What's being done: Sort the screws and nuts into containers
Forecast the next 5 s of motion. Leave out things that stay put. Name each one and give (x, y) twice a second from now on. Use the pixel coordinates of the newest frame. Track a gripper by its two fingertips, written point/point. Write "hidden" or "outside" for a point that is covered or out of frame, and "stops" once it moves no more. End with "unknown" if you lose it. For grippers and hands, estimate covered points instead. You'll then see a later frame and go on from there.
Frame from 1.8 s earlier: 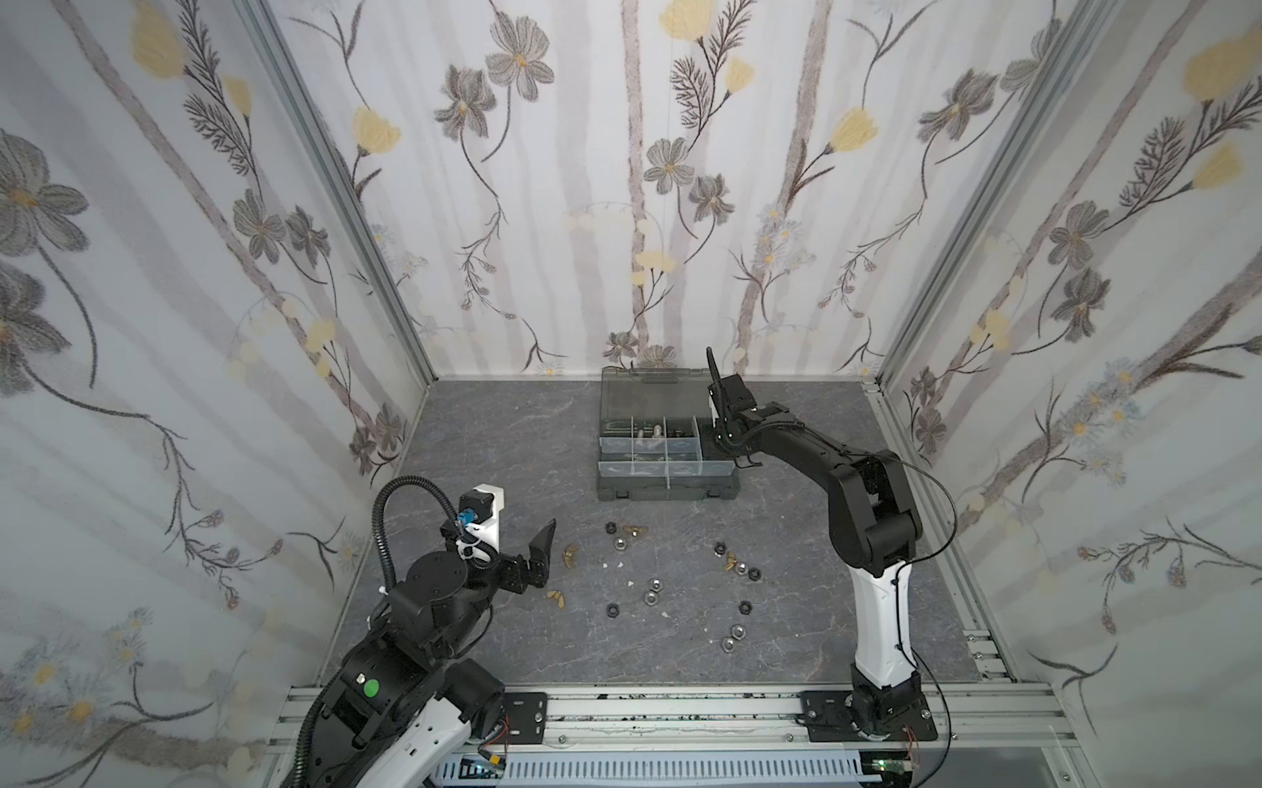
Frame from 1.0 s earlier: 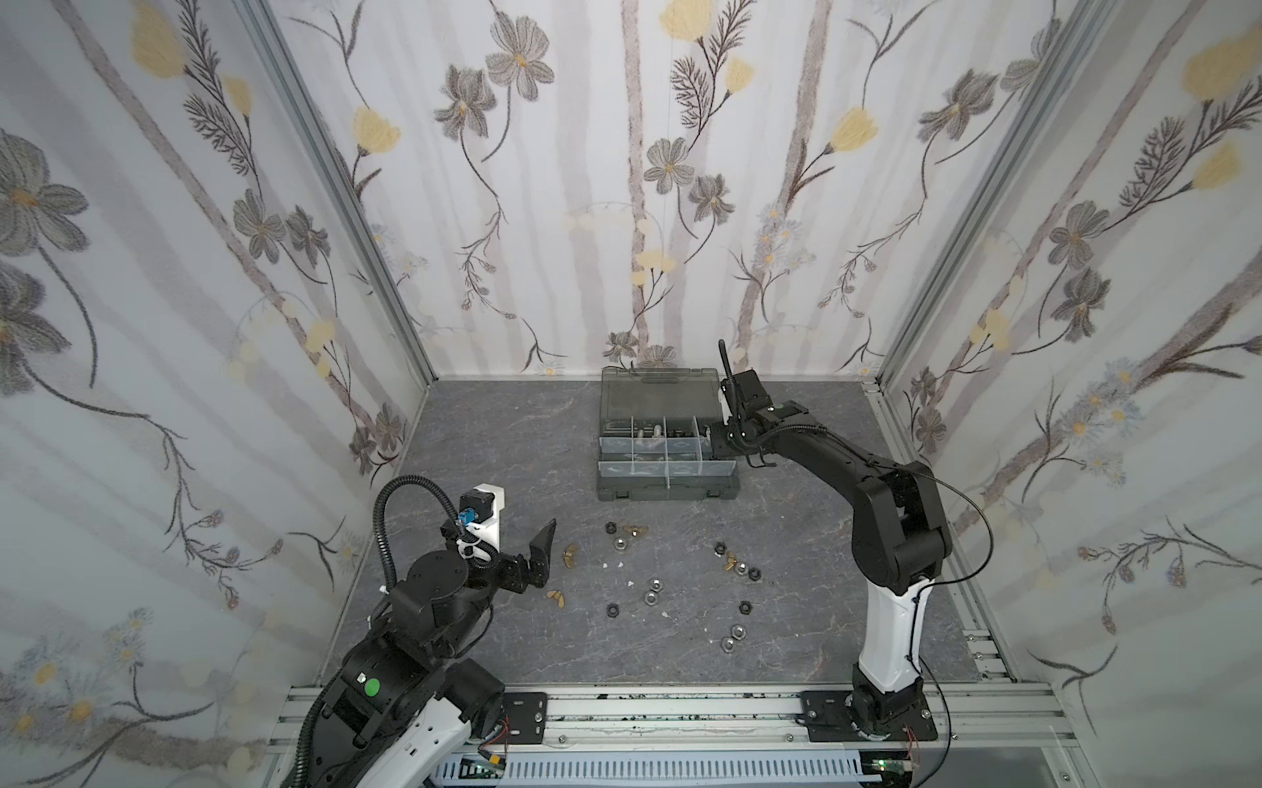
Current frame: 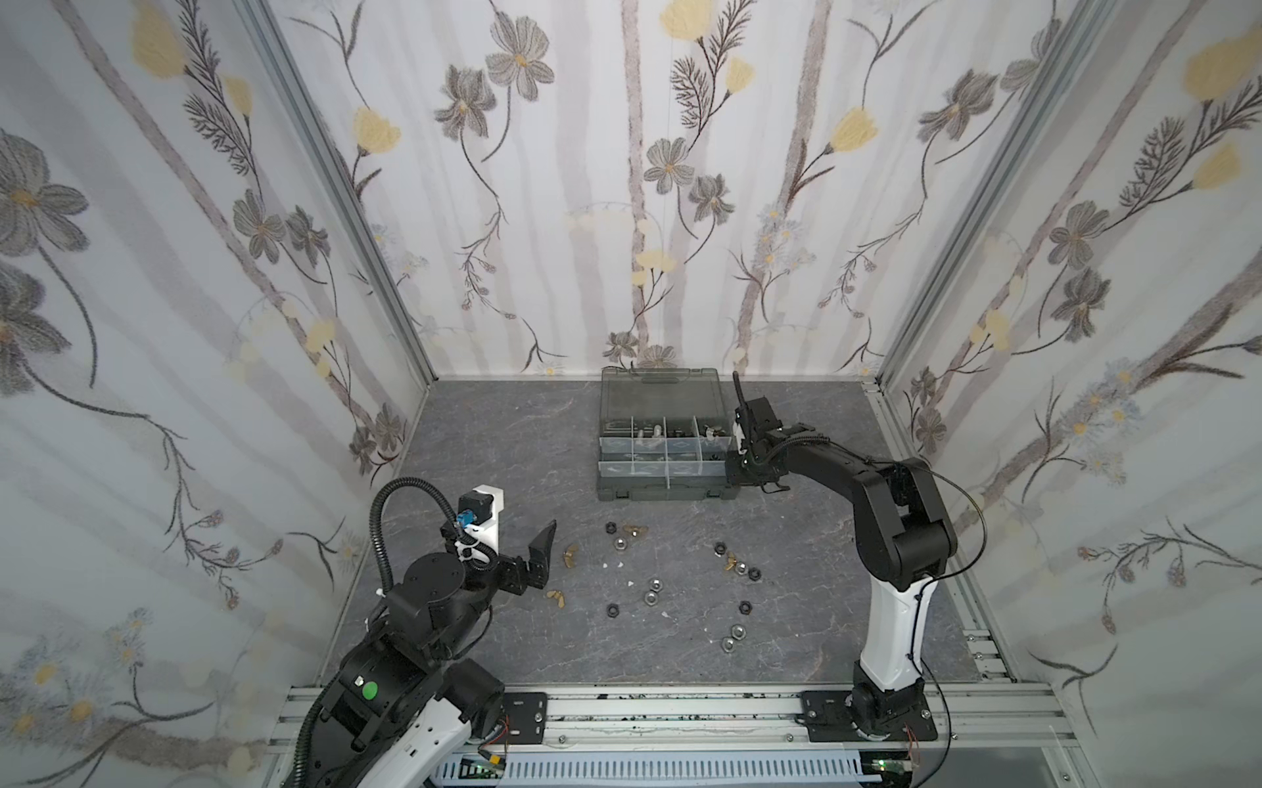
grey compartment box: (666, 437) (680, 450) (698, 467) stops
robot's left gripper: (497, 506)/(554, 524) (484, 505)/(543, 517) (480, 477)/(541, 484) (476, 386)/(534, 390) (513, 341)/(565, 354) (546, 347)/(593, 366) (569, 349)/(614, 371) (575, 351)/(619, 373) (575, 354)/(619, 376) stops
robot's right gripper: (733, 476)/(741, 475) (747, 490)/(748, 490) (773, 529)/(774, 529) (765, 521)/(781, 526) (760, 495)/(788, 504) (777, 452)/(796, 463) (756, 449)/(770, 454) (756, 447)/(759, 448) (757, 433)/(761, 434) (753, 456)/(766, 458) (758, 470)/(763, 470)

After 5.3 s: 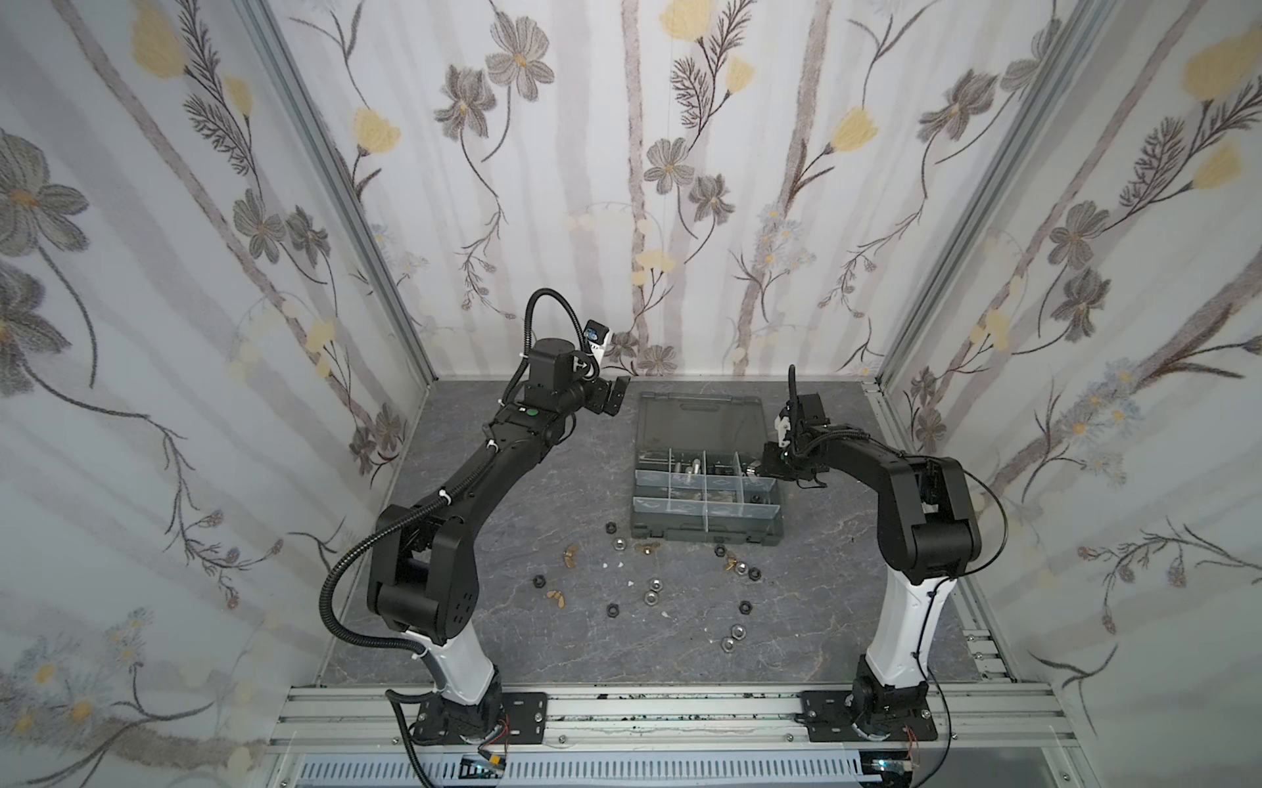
robot's left gripper: (586, 353)/(628, 377) (587, 352)/(628, 375) (586, 349)/(628, 373) (583, 348)/(626, 373) (577, 346)/(623, 372) (561, 352)/(610, 380) (539, 377)/(591, 403) (532, 388)/(586, 415) stops
robot's right gripper: (767, 468)/(768, 468) (776, 453)/(776, 453) (781, 452)/(781, 452) (779, 443)/(779, 443) (768, 439)/(773, 440) (771, 449)/(792, 452) (751, 537)/(774, 542) (749, 578)/(771, 581) stops

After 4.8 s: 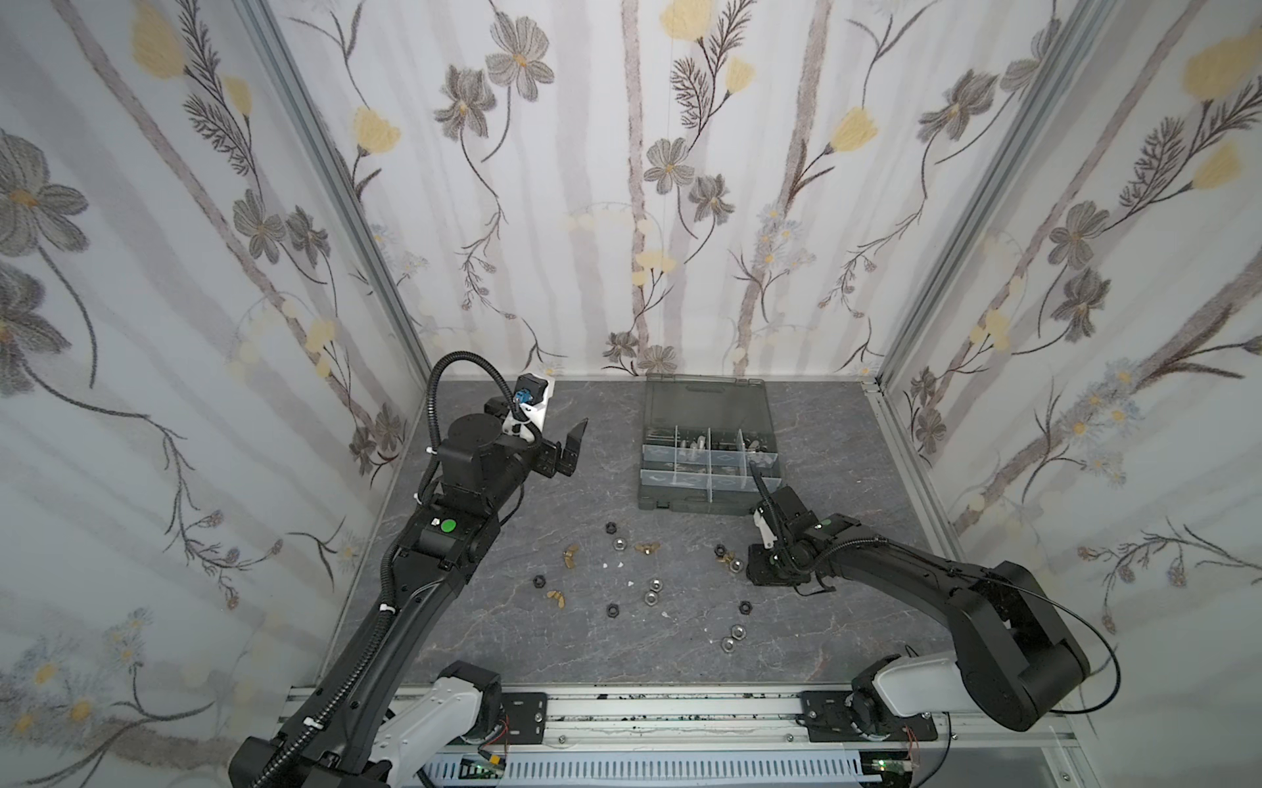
robot's right gripper: (747, 574)/(764, 574) (748, 578)/(767, 578) (751, 574)/(759, 574) (773, 491)/(780, 492) (760, 456)/(766, 456) (752, 463)/(763, 463) (758, 462)/(775, 462) (751, 571)/(774, 575) (734, 602)/(757, 605) (736, 609)/(751, 611) (741, 595)/(749, 596)

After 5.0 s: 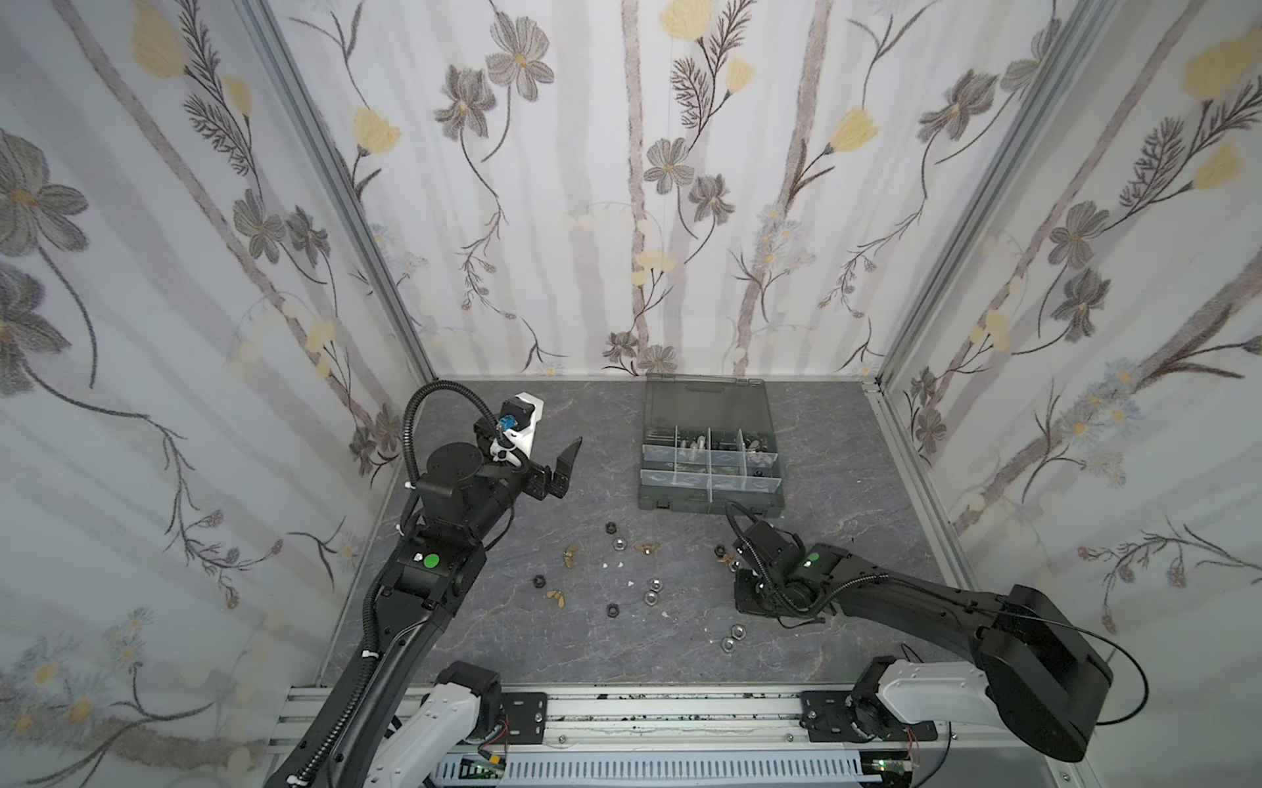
robot's right gripper: (739, 600)/(747, 601) (774, 481)/(781, 483) (757, 460)/(763, 460) (748, 462)/(760, 463) (733, 471)/(751, 469) (720, 526)/(738, 523) (704, 547)/(722, 543) (710, 553)/(724, 549) (711, 548)/(718, 546) (719, 494)/(726, 492) (749, 467)/(756, 466)

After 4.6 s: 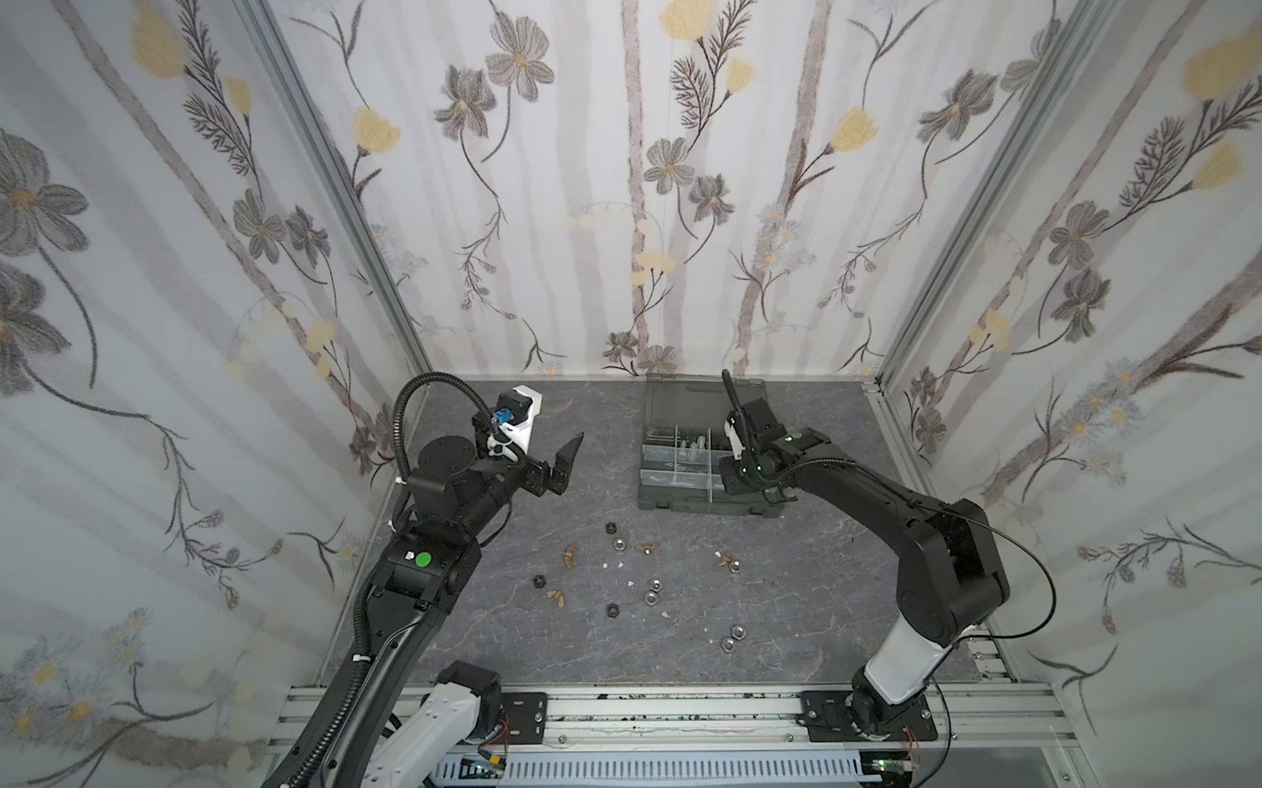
robot's left gripper: (526, 403)/(580, 434) (529, 400)/(582, 430) (531, 398)/(584, 428) (519, 400)/(575, 431) (504, 421)/(563, 452) (502, 428)/(560, 459) (504, 428)/(562, 458) (498, 426)/(557, 456) (502, 418)/(560, 448) (511, 404)/(567, 433) (514, 397)/(569, 427)
robot's right gripper: (729, 479)/(736, 478) (748, 467)/(755, 466) (747, 466)/(758, 465) (704, 457)/(718, 453) (601, 516)/(618, 509) (602, 530)/(619, 523) (603, 526)/(612, 522) (615, 514)/(621, 511) (692, 465)/(698, 463) (757, 459)/(763, 458) (757, 458)/(766, 456)

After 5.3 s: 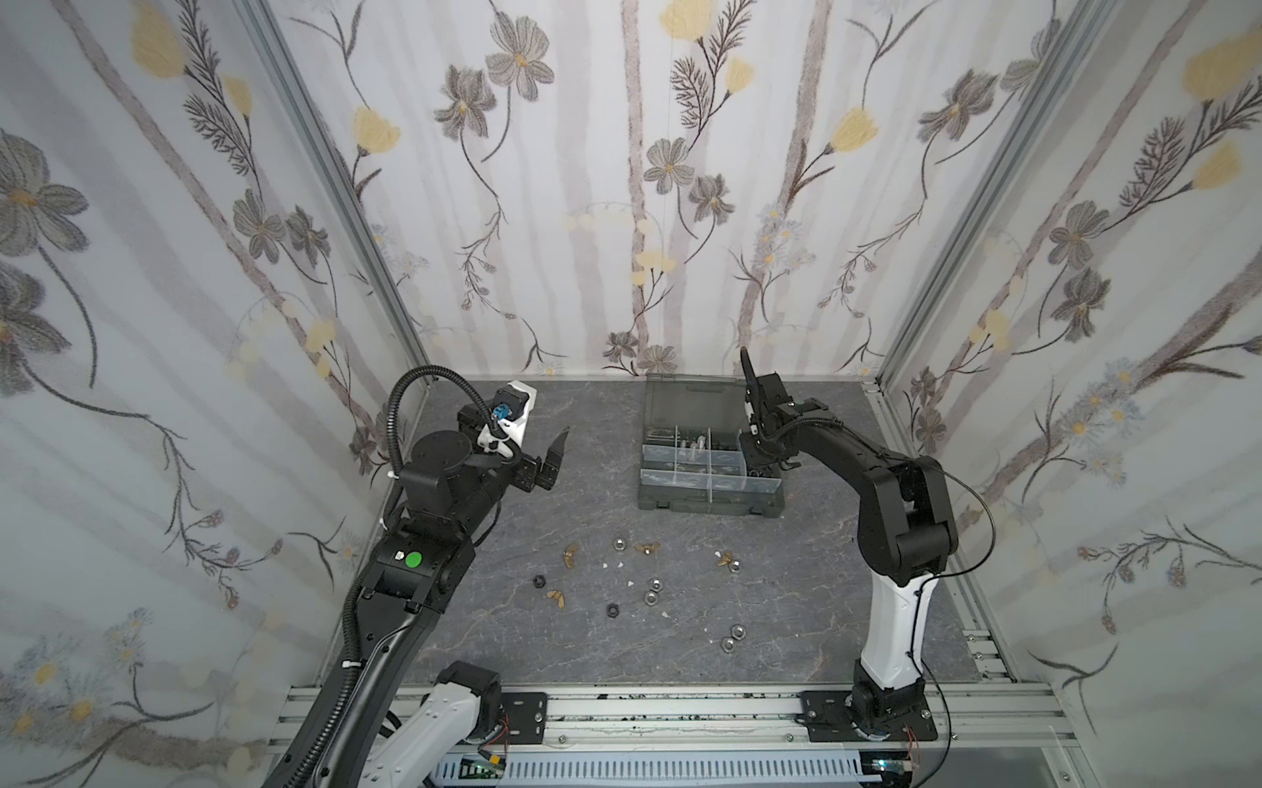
robot's left gripper: (508, 398)/(565, 429) (487, 421)/(549, 452) (491, 437)/(551, 469) (492, 440)/(553, 473) (492, 441)/(553, 473) (492, 441)/(553, 474) (494, 441)/(554, 474) (496, 435)/(556, 468) (495, 432)/(555, 465) (466, 434)/(533, 463) (447, 449)/(518, 474)
robot's right gripper: (751, 455)/(763, 452) (624, 519)/(639, 508) (601, 592)/(620, 575) (604, 611)/(621, 594) (606, 613)/(617, 602) (619, 593)/(626, 587) (712, 474)/(720, 472) (751, 455)/(758, 454) (741, 448)/(758, 446) (587, 486)/(600, 474) (520, 572)/(534, 548)

